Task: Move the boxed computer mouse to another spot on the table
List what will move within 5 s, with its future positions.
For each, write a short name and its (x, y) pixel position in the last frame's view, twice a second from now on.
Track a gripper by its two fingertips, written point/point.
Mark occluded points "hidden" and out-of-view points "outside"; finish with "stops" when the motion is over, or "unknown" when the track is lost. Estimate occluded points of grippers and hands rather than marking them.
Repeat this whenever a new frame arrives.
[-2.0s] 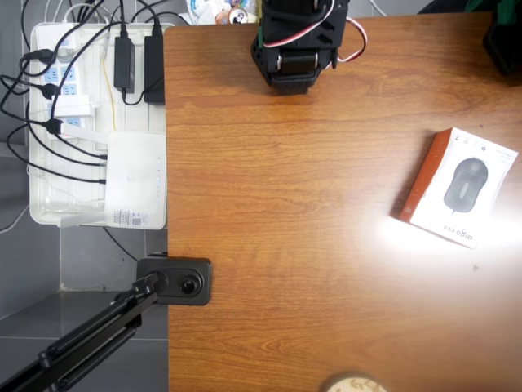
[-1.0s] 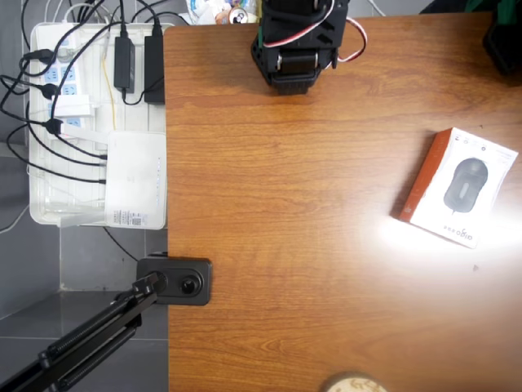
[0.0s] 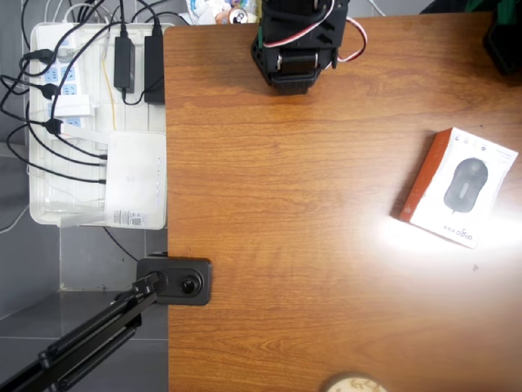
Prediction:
boxed computer mouse: (459, 186) (459, 186) (459, 186) (459, 186) (459, 186) (459, 186) (459, 186) (459, 186) (459, 186) (463, 193) (482, 225)
black robot gripper: outside outside outside outside outside outside outside (429, 169)/(509, 184) (412, 159)/(501, 182) (410, 161)/(498, 185) (439, 200)/(512, 217)

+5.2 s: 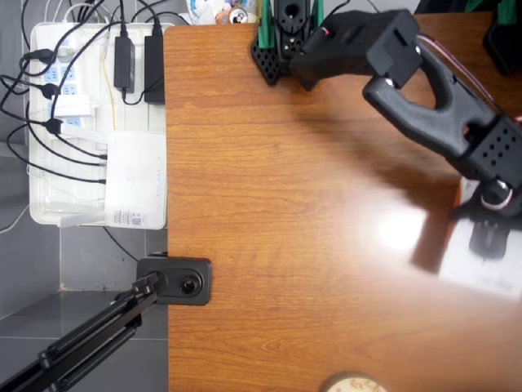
boxed computer mouse: (489, 238) (303, 312) (286, 268) (269, 224) (251, 180) stops
black robot gripper: (451, 216)/(517, 229) (325, 319)/(312, 264) (304, 284)/(297, 229) (283, 249)/(281, 194) (262, 214)/(266, 158) (254, 311)/(266, 218) outside outside outside outside outside

